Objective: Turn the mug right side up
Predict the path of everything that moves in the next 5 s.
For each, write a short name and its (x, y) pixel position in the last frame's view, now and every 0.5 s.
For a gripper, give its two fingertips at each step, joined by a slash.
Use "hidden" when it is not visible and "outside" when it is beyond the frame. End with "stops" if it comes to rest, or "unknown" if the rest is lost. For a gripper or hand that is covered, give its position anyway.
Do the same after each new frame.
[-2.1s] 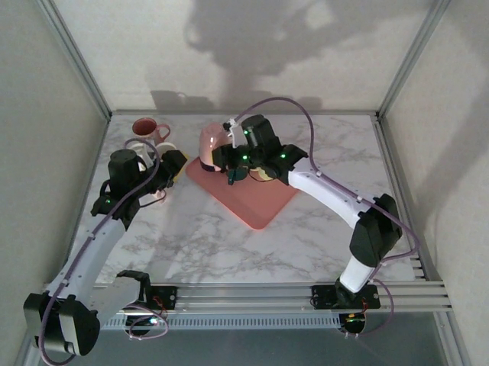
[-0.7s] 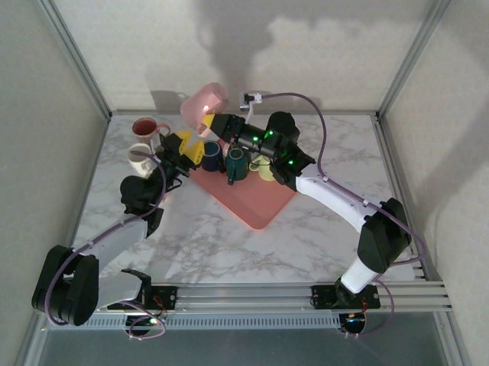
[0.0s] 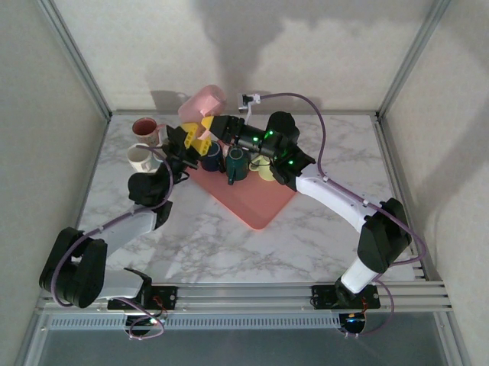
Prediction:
pink mug: (202, 108) (201, 108) (196, 108) (199, 106) (204, 115) (195, 146) (190, 166) (185, 185) (181, 200) stops
robot's left gripper: (208, 132)/(197, 126) (205, 129)/(204, 129) (202, 128)/(200, 127) (203, 124)/(203, 122) (203, 131)/(204, 129) (189, 164)/(191, 163) (177, 186)/(180, 185) (176, 202)/(179, 201) (177, 208)/(180, 207) (177, 210)/(180, 209) (172, 211)/(184, 208)
robot's right gripper: (203, 122)/(204, 123) (204, 123)/(204, 124) (205, 127)/(209, 129) (226, 134)/(234, 134) (248, 151)/(259, 149) (254, 157)/(267, 155) (254, 161)/(266, 159) (252, 166)/(264, 165) (252, 168)/(264, 167) (254, 168)/(267, 168) (258, 170)/(271, 169)

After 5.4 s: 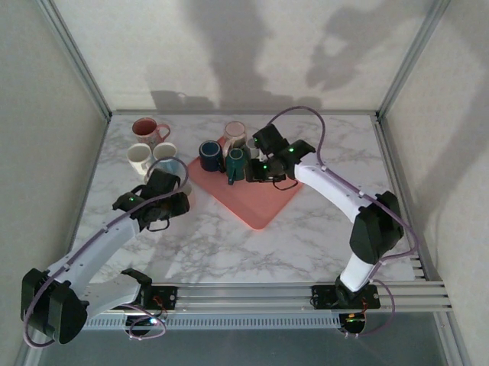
dark green mug: (237, 165) (237, 165) (237, 165) (237, 165) (237, 165) (239, 161) (241, 155) (244, 147) (244, 134) (241, 130) (242, 124)
robot's left gripper: (171, 206)/(183, 203) (206, 165)/(219, 165) (227, 170)/(239, 171) (227, 171)/(237, 173) (228, 172)/(237, 175) (231, 172)/(234, 173) (230, 168)/(233, 169) (236, 155)/(239, 155) (235, 146)/(238, 146) (237, 143)/(239, 143) (239, 138)/(241, 137)
robot's right gripper: (251, 176)/(264, 176) (267, 175)/(280, 177) (287, 178)/(299, 183) (289, 174)/(301, 179) (289, 174)/(301, 179) (290, 174)/(302, 179) (291, 174)/(303, 179) (284, 173)/(294, 178) (279, 167)/(287, 172) (273, 159)/(276, 164) (262, 155)/(262, 159)

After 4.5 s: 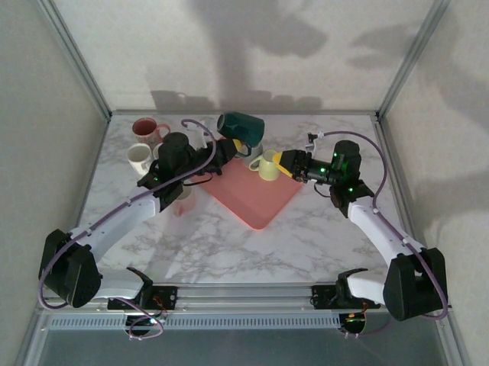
dark green mug: (241, 130) (242, 124) (241, 122) (241, 124) (241, 125) (245, 126) (272, 124) (303, 127) (324, 138) (330, 143) (325, 143)
robot's left gripper: (237, 143)/(239, 143) (239, 138)/(241, 137) (239, 136)/(240, 135) (240, 137)/(240, 137) (240, 138)/(240, 138) (239, 143)/(243, 142) (235, 143)/(246, 145) (237, 141)/(256, 146) (233, 146)/(253, 153) (231, 151)/(251, 158) (230, 153)/(250, 160)
robot's right gripper: (273, 158)/(276, 163) (261, 155)/(262, 159) (255, 149)/(254, 153) (249, 146)/(248, 149) (245, 143)/(245, 144) (248, 146)/(248, 147) (279, 140)/(280, 141) (306, 145)/(308, 146) (330, 158)/(333, 159) (331, 156)/(334, 156) (325, 155)/(328, 155)

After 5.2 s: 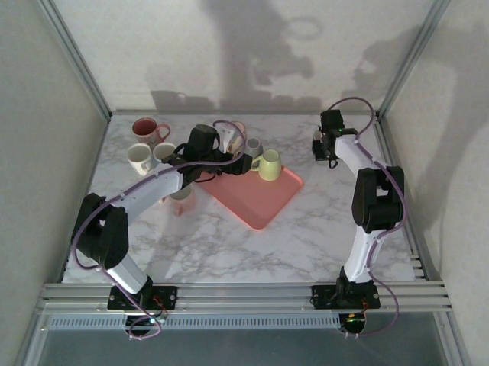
yellow-green mug: (268, 165) (268, 165) (268, 165) (268, 167) (268, 172) (268, 176) (270, 183) (271, 190) (272, 189) (274, 189) (275, 181)
robot's left gripper: (229, 152)/(249, 160) (228, 156)/(248, 165) (234, 154)/(248, 173) (237, 154)/(247, 175) (236, 164)/(245, 186) (237, 164)/(245, 186) (248, 177)/(254, 197) (260, 181)/(265, 194) (261, 187)/(264, 195) (264, 188)/(264, 190) (263, 188)/(264, 190)
robot's right gripper: (324, 154)/(327, 154) (320, 151)/(330, 151) (313, 150)/(326, 152) (279, 159)/(292, 165) (270, 153)/(284, 162) (269, 160)/(282, 165) (272, 171)/(286, 174) (289, 169)/(303, 173) (296, 173)/(310, 178) (299, 177)/(313, 182) (300, 181)/(313, 186)

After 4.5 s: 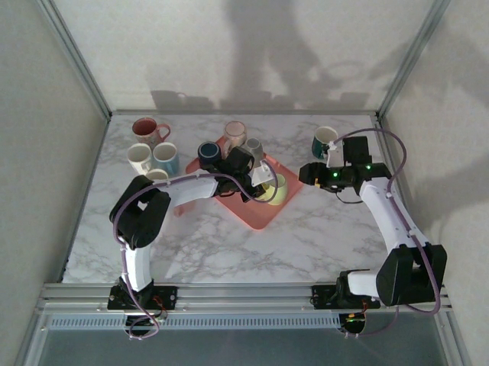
yellow-green mug: (274, 189) (275, 181) (276, 173) (277, 162) (278, 141) (276, 128) (276, 129) (276, 130) (275, 130) (274, 130) (293, 137)
robot's left gripper: (264, 188)/(264, 190) (263, 188)/(264, 190) (264, 177)/(266, 179) (264, 168)/(266, 170) (266, 150)/(267, 151) (263, 138)/(265, 138) (263, 139)/(265, 139) (263, 141)/(264, 141) (261, 140)/(262, 140) (249, 139)/(257, 141) (224, 149)/(237, 158)
robot's right gripper: (300, 177)/(313, 182) (300, 181)/(313, 186) (298, 183)/(309, 188) (295, 178)/(303, 182) (292, 176)/(297, 181) (282, 169)/(284, 172) (276, 159)/(276, 161) (273, 149)/(273, 152) (269, 147)/(269, 147) (270, 148)/(270, 149) (292, 154)/(293, 154)

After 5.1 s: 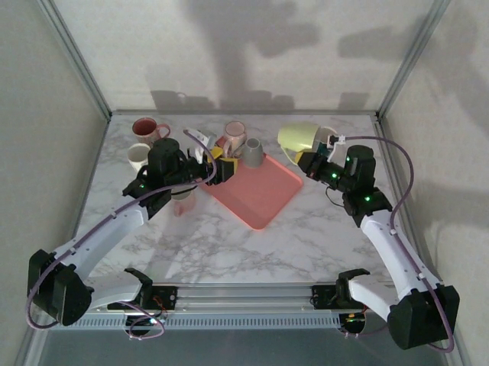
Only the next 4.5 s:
yellow-green mug: (298, 139) (321, 157) (338, 162) (344, 160) (344, 158) (343, 157) (343, 157) (343, 157) hidden (343, 157)
robot's left gripper: (222, 151)/(236, 161) (219, 154)/(233, 166) (218, 155)/(232, 168) (218, 159)/(232, 172) (217, 161)/(231, 173) (218, 161)/(232, 174) (217, 162)/(231, 174) stops
robot's right gripper: (296, 157)/(298, 158) (323, 173)/(325, 174) (340, 176)/(343, 176) (346, 173)/(349, 174) (344, 169)/(346, 169) (342, 170)/(346, 170) (341, 165)/(353, 166) (328, 166)/(342, 169) (267, 154)/(280, 161) (255, 141)/(267, 152)

